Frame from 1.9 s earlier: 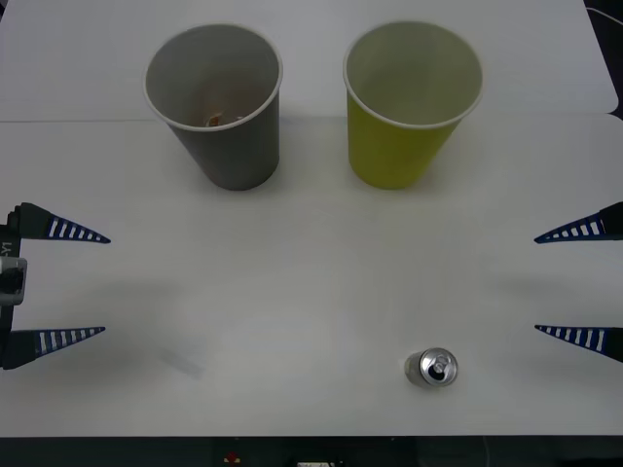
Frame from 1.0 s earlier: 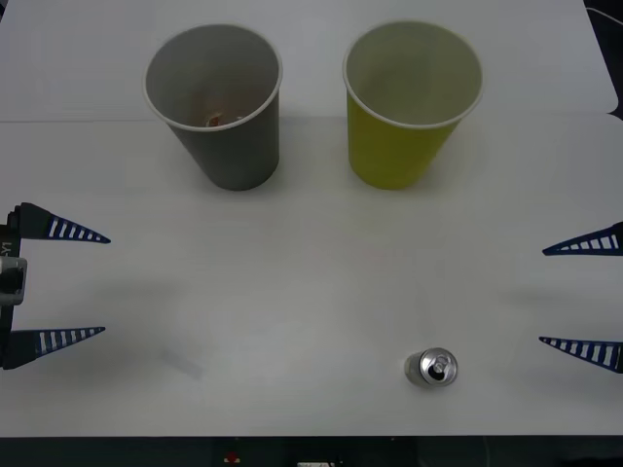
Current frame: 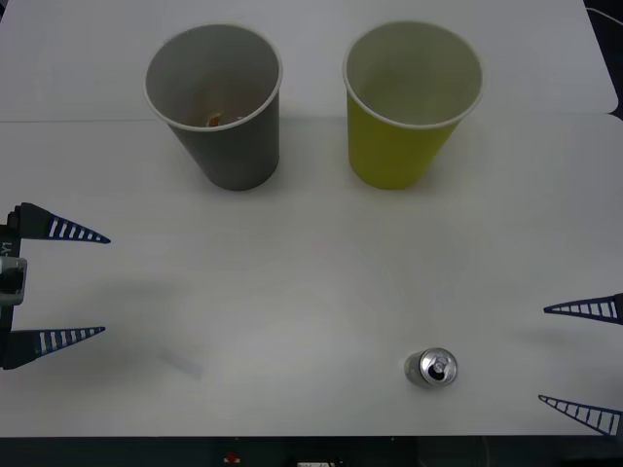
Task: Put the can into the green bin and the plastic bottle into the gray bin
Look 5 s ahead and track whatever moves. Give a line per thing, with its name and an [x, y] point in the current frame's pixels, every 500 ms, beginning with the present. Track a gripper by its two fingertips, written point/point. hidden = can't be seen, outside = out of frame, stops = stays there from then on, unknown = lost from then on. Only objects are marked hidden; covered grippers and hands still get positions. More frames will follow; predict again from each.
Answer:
black Pepsi can: [431, 368] [431, 368] [431, 368] [431, 368] [431, 368] [432, 366] [437, 361] [459, 348] [498, 327] [533, 305] [554, 271]
robot's right gripper: [545, 397]/[549, 316] [521, 408]/[535, 334] [481, 402]/[499, 336] [446, 406]/[463, 341] [419, 401]/[436, 338] [408, 393]/[422, 339] [415, 366]/[417, 360] [432, 350]/[434, 345] [473, 331]/[474, 326] [514, 311]/[515, 307] [530, 272]/[533, 269]

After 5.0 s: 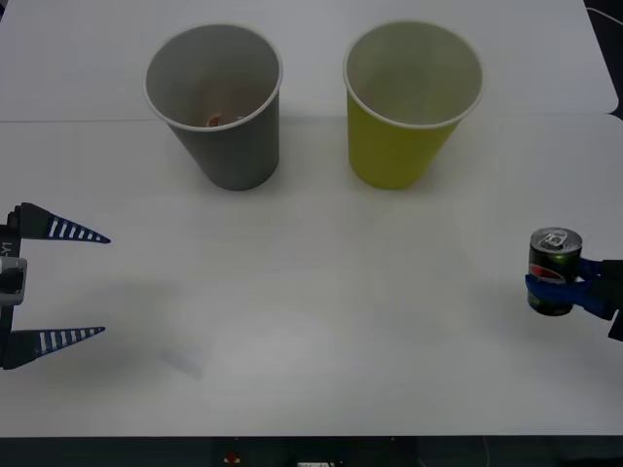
black Pepsi can: [554, 271] [548, 230] [554, 170] [536, 104] [495, 60] [444, 46] [424, 47] [418, 49] hidden hidden hidden
robot's right gripper: [530, 272]/[533, 269] [525, 230]/[528, 228] [530, 174]/[533, 172] [516, 109]/[520, 106] [480, 66]/[483, 64] [429, 53]/[432, 51] [410, 54]/[413, 52] [397, 62]/[434, 30] [427, 46]/[472, 6] [482, 78]/[522, 25] [526, 172]/[551, 100]

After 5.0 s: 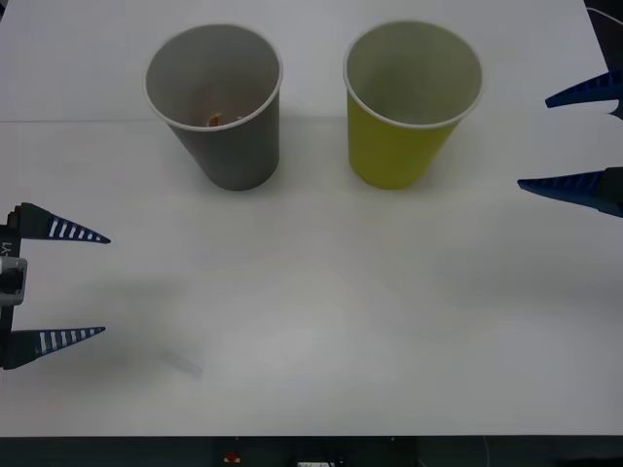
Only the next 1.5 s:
robot's right gripper: [526, 172]/[551, 100] [547, 260]/[557, 178] [559, 306]/[565, 221] [556, 319]/[561, 234]

